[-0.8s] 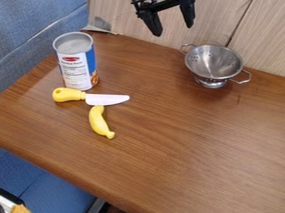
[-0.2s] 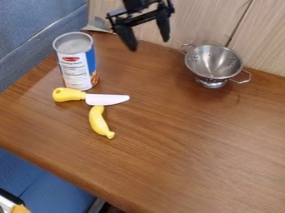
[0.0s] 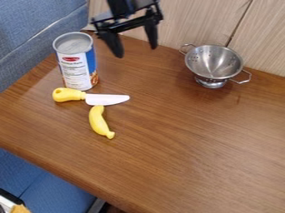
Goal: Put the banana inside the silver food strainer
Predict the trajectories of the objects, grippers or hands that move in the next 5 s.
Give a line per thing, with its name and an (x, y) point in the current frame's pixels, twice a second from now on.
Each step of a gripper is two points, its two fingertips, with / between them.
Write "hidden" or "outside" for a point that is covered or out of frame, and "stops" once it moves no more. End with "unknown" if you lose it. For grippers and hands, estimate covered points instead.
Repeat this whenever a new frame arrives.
yellow toy banana: (100, 122) (100, 122) (101, 122) (103, 121) (105, 118) (133, 97) (184, 71) (221, 61) (227, 60) (225, 61) (217, 64)
black robot gripper: (120, 57)/(154, 48) (87, 90)/(123, 82) (72, 113)/(105, 106) (84, 120)/(109, 115) (93, 122)/(113, 118) (120, 102)/(140, 96) (170, 76)/(191, 70) (206, 66)/(226, 60) (213, 64)/(232, 59) (211, 67)/(231, 60) (204, 70)/(230, 64)

